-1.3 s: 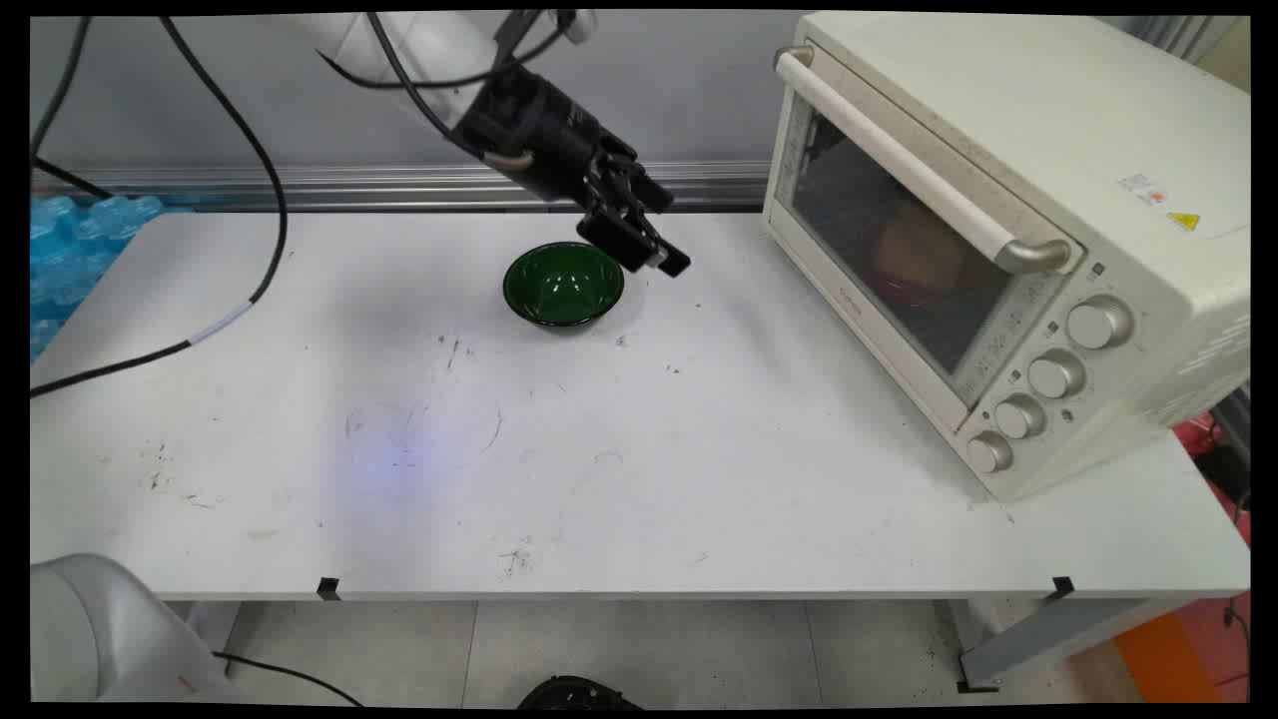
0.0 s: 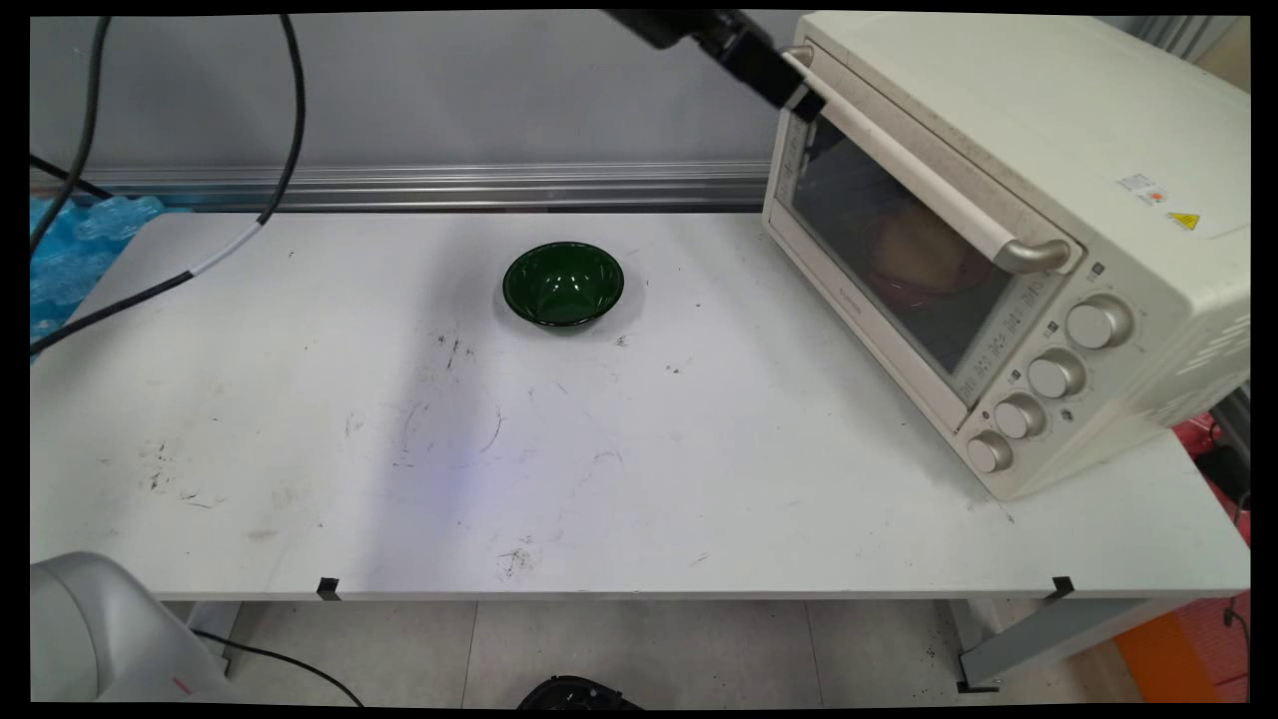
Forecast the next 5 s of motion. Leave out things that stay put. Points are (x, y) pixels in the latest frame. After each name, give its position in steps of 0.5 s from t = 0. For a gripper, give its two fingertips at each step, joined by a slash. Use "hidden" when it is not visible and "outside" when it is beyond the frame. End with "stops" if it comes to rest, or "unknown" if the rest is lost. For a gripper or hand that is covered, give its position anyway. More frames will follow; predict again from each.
oven door with glass window and handle: (897, 232) (897, 232) (897, 232) (897, 232) (897, 232) (897, 232) (893, 233) (886, 239) (872, 249) (856, 261) (841, 273)
black robot gripper: (815, 110)/(807, 98) (866, 92)/(858, 80) (881, 94)/(873, 82) (888, 100)/(880, 89) (896, 111)/(886, 99) (899, 128)/(889, 116) (893, 144)/(883, 132) (881, 157)/(871, 145) (856, 182)/(846, 170) (827, 210)/(817, 198) (800, 236)/(790, 224)

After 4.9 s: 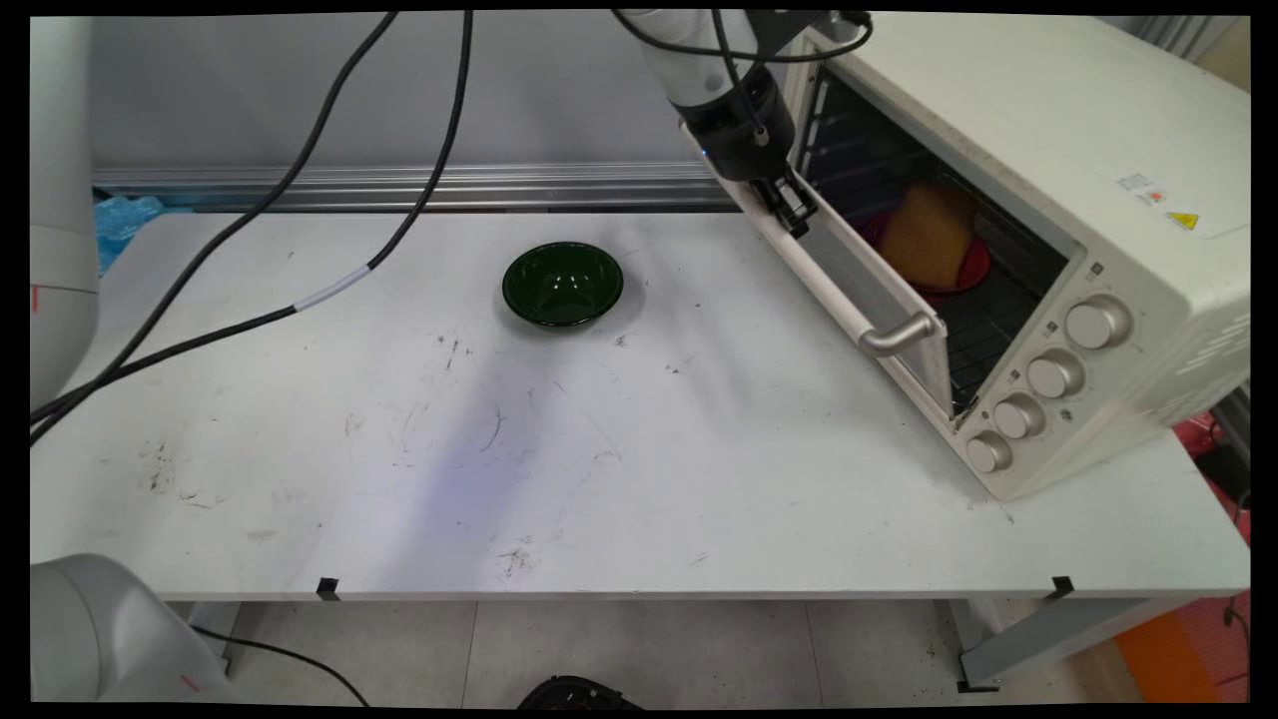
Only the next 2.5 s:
oven door with glass window and handle: (843, 272) (830, 283) (817, 296) (806, 305) (796, 315) (787, 323)
black robot gripper: (803, 234)/(793, 222) (785, 252)/(775, 240) (765, 270)/(755, 258) (748, 285)/(738, 273) (731, 301)/(721, 289) (716, 317)/(706, 305)

